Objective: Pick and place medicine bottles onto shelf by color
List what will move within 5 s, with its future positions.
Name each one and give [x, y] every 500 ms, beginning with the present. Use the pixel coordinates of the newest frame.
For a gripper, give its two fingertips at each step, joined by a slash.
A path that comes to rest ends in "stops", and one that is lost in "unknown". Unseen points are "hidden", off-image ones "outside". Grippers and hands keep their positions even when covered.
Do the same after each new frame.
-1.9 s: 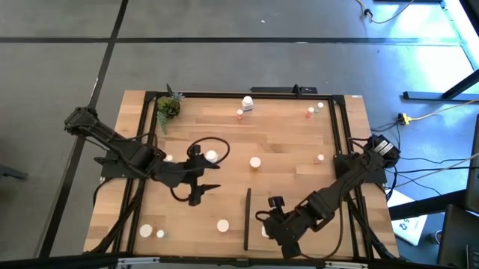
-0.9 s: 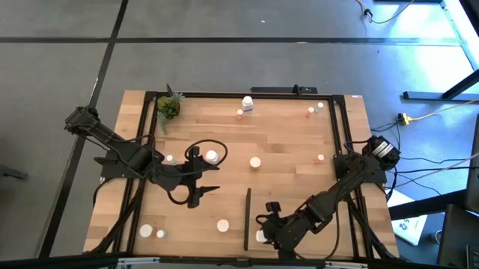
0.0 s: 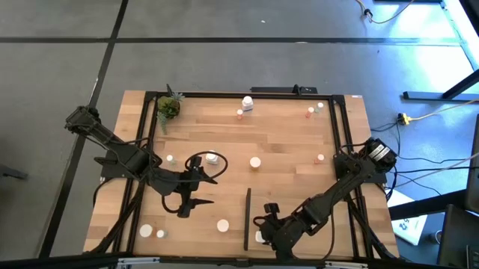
robot's left gripper: [217, 185]/[214, 202] [217, 185]/[214, 202] [217, 185]/[214, 202] [217, 185]/[214, 202] [217, 184]/[214, 202] [216, 180]/[214, 197] [212, 174]/[212, 191] [208, 161]/[212, 176] [210, 144]/[217, 157] [212, 140]/[218, 152] [217, 140]/[222, 153]
robot's right gripper: [263, 244]/[260, 231] [263, 244]/[260, 231] [262, 246]/[259, 232] [262, 245]/[259, 231] [260, 242]/[257, 227] [259, 215]/[260, 200] [259, 185]/[262, 172] [264, 166]/[263, 153] [281, 154]/[280, 143] [304, 151]/[313, 144] [317, 155]/[327, 149]

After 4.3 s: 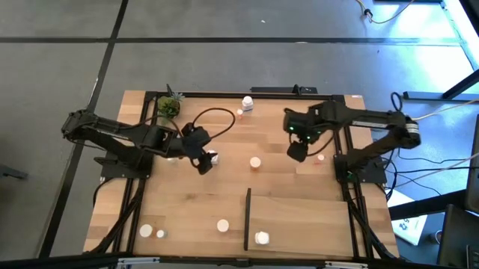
robot's left gripper: [211, 141]/[217, 153] [216, 139]/[221, 152] [217, 141]/[222, 153] [217, 140]/[222, 154] [217, 140]/[222, 154] [217, 140]/[222, 154] [217, 140]/[222, 154] [217, 140]/[222, 154] [217, 142]/[221, 156] [217, 149]/[220, 163] [217, 153]/[219, 168]
robot's right gripper: [296, 150]/[301, 140] [315, 153]/[324, 146] [318, 158]/[328, 152] [318, 161]/[327, 156] [316, 160]/[325, 155] [316, 162]/[324, 156] [318, 161]/[322, 157] [316, 161]/[321, 157] [301, 157]/[304, 153] [294, 166]/[297, 161] [293, 190]/[293, 184]

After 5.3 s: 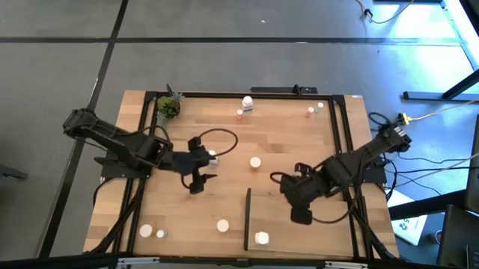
robot's left gripper: [216, 161]/[217, 176] [215, 176]/[214, 193] [213, 181]/[211, 198] [211, 185]/[209, 202] stops
robot's right gripper: [290, 203]/[291, 196] [299, 222]/[300, 215] [298, 225]/[301, 219] [295, 228]/[300, 223] [290, 236]/[294, 230] [287, 241]/[290, 235] [286, 237]/[289, 231] stops

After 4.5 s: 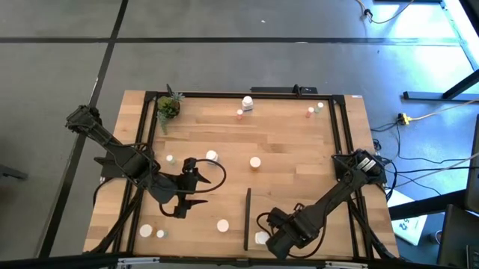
robot's left gripper: [211, 184]/[208, 201] [211, 184]/[208, 201] [211, 184]/[208, 201] [211, 184]/[208, 201] [211, 184]/[208, 201] [210, 184]/[208, 201] [210, 184]/[207, 201] [210, 184]/[207, 201] [212, 177]/[211, 193] [211, 176]/[210, 192] [214, 161]/[216, 177]
robot's right gripper: [285, 235]/[288, 229] [284, 238]/[288, 232] [283, 239]/[288, 232] [284, 239]/[289, 231] [284, 239]/[290, 230] [286, 240]/[291, 232] [285, 239]/[290, 231] [285, 228]/[290, 219] [271, 215]/[275, 205] [265, 199]/[266, 188] [260, 169]/[260, 159]

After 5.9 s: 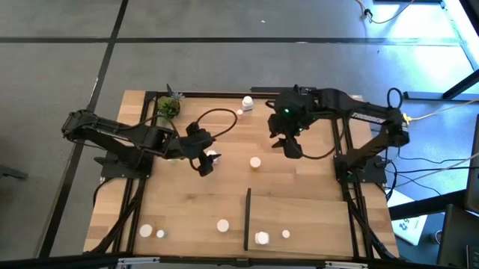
robot's right gripper: [272, 148]/[271, 139] [269, 154]/[268, 145] [267, 154]/[266, 145] [266, 153]/[265, 145] [264, 152]/[264, 144] [263, 153]/[262, 143] [262, 155]/[261, 140] [258, 164]/[256, 151] [256, 167]/[254, 154] stops

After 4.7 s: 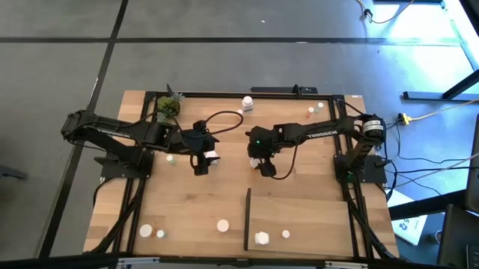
amber bottle with white cap: [255, 164] [255, 164] [254, 163] [257, 162] [272, 168] [293, 179] [312, 206] [306, 220] [309, 232] hidden hidden
robot's left gripper: [219, 142]/[220, 157] [219, 142]/[220, 157] [219, 142]/[220, 157] [219, 142]/[220, 157] [219, 142]/[220, 157] [226, 144]/[227, 160] [230, 178]/[224, 196] [226, 187]/[219, 205] [225, 187]/[218, 205] [223, 193]/[215, 210] [223, 193]/[214, 210]
robot's right gripper: [255, 169]/[253, 156] [254, 168]/[251, 156] [253, 168]/[252, 159] [254, 169]/[252, 159] [269, 169]/[269, 158] [290, 185]/[291, 173] [311, 214]/[308, 201] [306, 227]/[303, 214] [311, 244]/[307, 231] [305, 243]/[302, 230] [306, 245]/[303, 231]

